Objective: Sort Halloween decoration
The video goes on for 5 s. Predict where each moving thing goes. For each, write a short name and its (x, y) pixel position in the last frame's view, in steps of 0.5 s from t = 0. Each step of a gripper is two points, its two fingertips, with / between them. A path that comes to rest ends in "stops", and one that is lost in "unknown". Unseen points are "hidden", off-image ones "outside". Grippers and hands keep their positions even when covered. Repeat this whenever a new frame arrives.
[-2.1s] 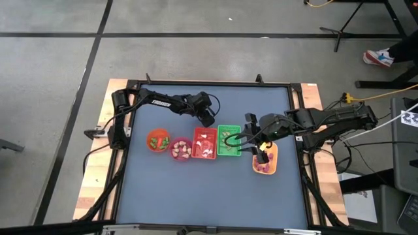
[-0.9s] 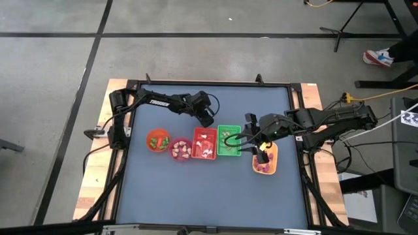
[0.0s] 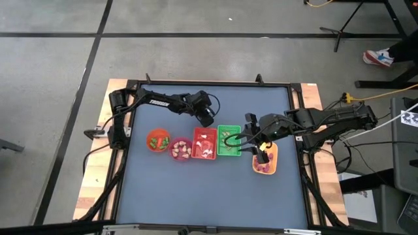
robot's left gripper: (208, 112)/(209, 114) (210, 106)/(213, 111) (209, 107)/(212, 112) (209, 109)/(211, 114) (209, 111)/(210, 113) (209, 111)/(210, 112) (209, 109)/(210, 110) (215, 115)/(215, 116) (211, 137)/(211, 139) (206, 128)/(208, 134) (184, 105)/(188, 110)

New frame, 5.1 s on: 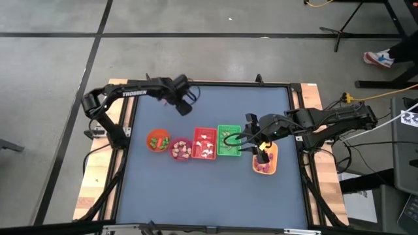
small purple decoration: (165, 102) (165, 102) (165, 102) (165, 102) (165, 102) (165, 102) (165, 102) hidden hidden hidden (235, 131)
robot's left gripper: (180, 102)/(184, 107) (169, 94)/(174, 97) (166, 100)/(171, 103) (164, 100)/(169, 103) (164, 101)/(169, 104) (166, 103)/(168, 104) (167, 104)/(168, 104) (170, 102)/(171, 103) (187, 112)/(188, 113) (220, 123)/(220, 124) (235, 130)/(235, 131)
robot's right gripper: (239, 151)/(236, 140) (239, 151)/(236, 140) (239, 151)/(236, 140) (239, 151)/(236, 140) (239, 151)/(236, 140) (239, 151)/(236, 140) (239, 151)/(236, 140) (239, 151)/(236, 140) (240, 153)/(238, 142) (263, 137)/(266, 127) (255, 135)/(261, 127)

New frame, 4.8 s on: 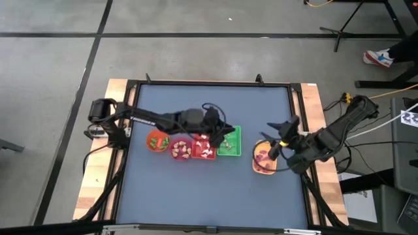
small purple decoration: (234, 130) (235, 132) (234, 134) (234, 136) (233, 137) (233, 138) (233, 138) (233, 139) (234, 143) hidden hidden
robot's left gripper: (234, 128)/(234, 129) (234, 131)/(235, 132) (234, 133)/(235, 135) (234, 135)/(234, 137) (234, 138)/(234, 140) (234, 138)/(234, 140) (234, 138)/(234, 140) (233, 137)/(235, 143) (233, 137)/(235, 144) stops
robot's right gripper: (262, 132)/(268, 123) (247, 142)/(252, 133) (233, 144)/(238, 135) (226, 143)/(231, 134) (226, 141)/(232, 133) (228, 139)/(230, 136) (228, 138)/(230, 136) (228, 138)/(230, 136) (230, 143)/(231, 140) (249, 153)/(249, 151) (263, 160)/(263, 157)

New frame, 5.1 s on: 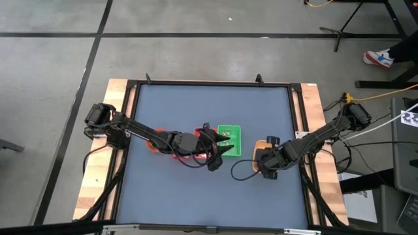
robot's left gripper: (231, 139)/(233, 146) (231, 139)/(233, 146) (231, 139)/(233, 146) (231, 139)/(233, 146) (235, 142)/(236, 146) (235, 138)/(235, 138) (210, 130)/(210, 130) (184, 132)/(184, 132) (172, 134)/(172, 134) (159, 129)/(159, 129) (172, 141)/(172, 141)
robot's right gripper: (263, 160)/(263, 157) (264, 162)/(264, 156) (263, 164)/(264, 155) (263, 164)/(264, 155) (255, 166)/(254, 164) (245, 159)/(245, 159) (260, 148)/(260, 148) (269, 142)/(269, 142) (274, 139)/(274, 139) (271, 142)/(271, 142) (270, 140)/(270, 140)

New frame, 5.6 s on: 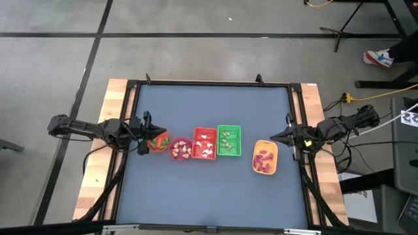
robot's right gripper: (270, 139)/(270, 139) (270, 139)/(270, 139) (262, 144)/(262, 144) (258, 139)/(258, 139) (257, 139)/(257, 139) (256, 138)/(256, 138) (257, 137)/(257, 137) (258, 135)/(258, 135) (262, 131)/(262, 131) stops

